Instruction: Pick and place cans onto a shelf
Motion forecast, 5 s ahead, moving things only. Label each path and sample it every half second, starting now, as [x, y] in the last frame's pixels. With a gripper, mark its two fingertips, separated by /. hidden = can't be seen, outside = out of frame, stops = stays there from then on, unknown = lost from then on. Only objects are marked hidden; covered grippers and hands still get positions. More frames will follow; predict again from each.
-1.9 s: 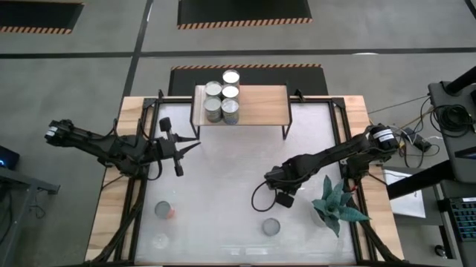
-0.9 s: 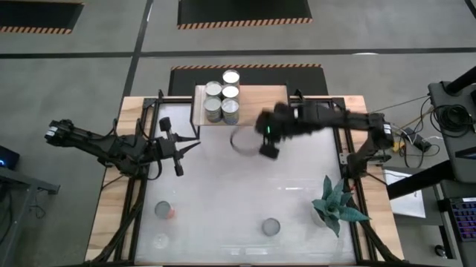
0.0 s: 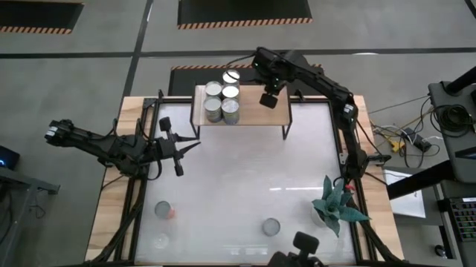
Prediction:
robot's left gripper: [200, 139]/[200, 141] [200, 139]/[200, 141] [200, 139]/[200, 141] [200, 139]/[200, 141] [200, 139]/[200, 141] [200, 139]/[200, 141] [200, 139]/[200, 141] [203, 159]/[204, 161] [179, 198]/[180, 199] [166, 214]/[168, 217] [166, 209]/[171, 215]
robot's right gripper: [270, 90]/[270, 90] [270, 90]/[270, 90] [267, 91]/[268, 87] [273, 83]/[273, 83] [268, 86]/[268, 86] [267, 84]/[267, 84] [261, 96]/[261, 96] [247, 136]/[247, 136] [255, 152]/[255, 152] [260, 152]/[260, 152] [260, 152]/[260, 152]

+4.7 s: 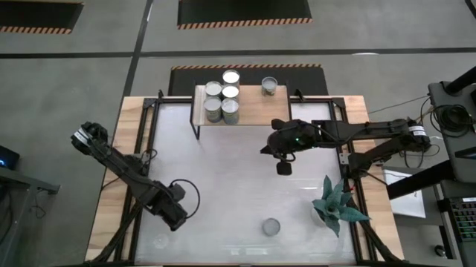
small can with red label: hidden hidden hidden hidden hidden [263, 132] [258, 118] [262, 119] stops
robot's left gripper: [167, 211]/[171, 217] [167, 210]/[172, 215] [171, 215]/[172, 215] [203, 210]/[203, 210] [231, 172]/[231, 172] [257, 133]/[257, 133] [250, 123]/[250, 123] [258, 117]/[256, 120] [259, 117]/[256, 122] [245, 155]/[245, 155] [232, 147]/[232, 147]
robot's right gripper: [260, 152]/[260, 152] [260, 152]/[260, 152] [261, 153]/[261, 153] [269, 157]/[269, 157] [279, 153]/[279, 153] [279, 152]/[279, 152] [282, 150]/[282, 150] [282, 150]/[282, 150] [281, 148]/[281, 148] [275, 142]/[275, 142] [265, 114]/[265, 114]

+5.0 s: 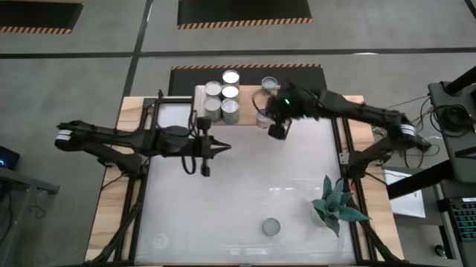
small can with red label: [264, 119] [264, 119] [266, 109] [267, 106] [268, 103] stops
robot's left gripper: [232, 147]/[232, 147] [227, 148]/[227, 148] [228, 150]/[228, 150] [228, 150]/[228, 150] [228, 150]/[228, 150] [228, 150]/[228, 150] [228, 150]/[228, 150] [228, 151]/[228, 151] [225, 160]/[225, 160] [227, 162]/[227, 162] [228, 162]/[228, 162]
robot's right gripper: [265, 114]/[265, 114] [259, 111]/[259, 111] [266, 101]/[266, 101] [264, 104]/[264, 104] [270, 102]/[270, 102] [269, 97]/[269, 97] [270, 95]/[270, 95] [266, 131]/[266, 131] [272, 196]/[272, 196] [273, 222]/[273, 221] [277, 238]/[274, 230]

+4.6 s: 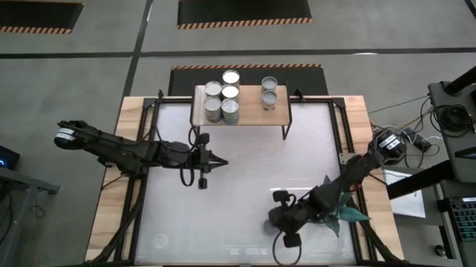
small can with yellow label: [271, 227] [272, 227] [272, 225] [272, 217] [272, 204] [273, 166] [274, 129] [272, 117] stops
robot's left gripper: [228, 163]/[228, 163] [228, 162]/[228, 162] [228, 162]/[228, 162] [229, 162]/[229, 162] [224, 156]/[224, 156] [218, 152]/[218, 152] [219, 152]/[219, 152] [219, 152]/[219, 152] stops
robot's right gripper: [272, 226]/[272, 224] [277, 238]/[275, 229] [276, 236]/[274, 230] [273, 231]/[273, 231] [273, 217]/[273, 217] [271, 168]/[271, 168] [274, 127]/[274, 127] [270, 121]/[270, 121] [268, 120]/[268, 118] [268, 119]/[268, 115] [270, 122]/[270, 118]

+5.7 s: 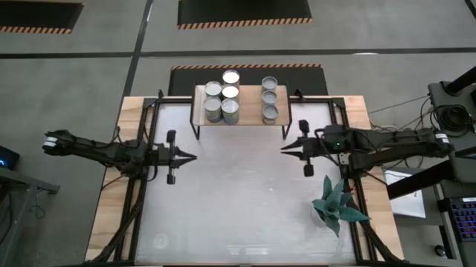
robot's right gripper: [280, 151]/[280, 149] [291, 152]/[291, 151] [305, 150]/[305, 149] [306, 149]/[306, 148] [300, 152]/[301, 151] stops

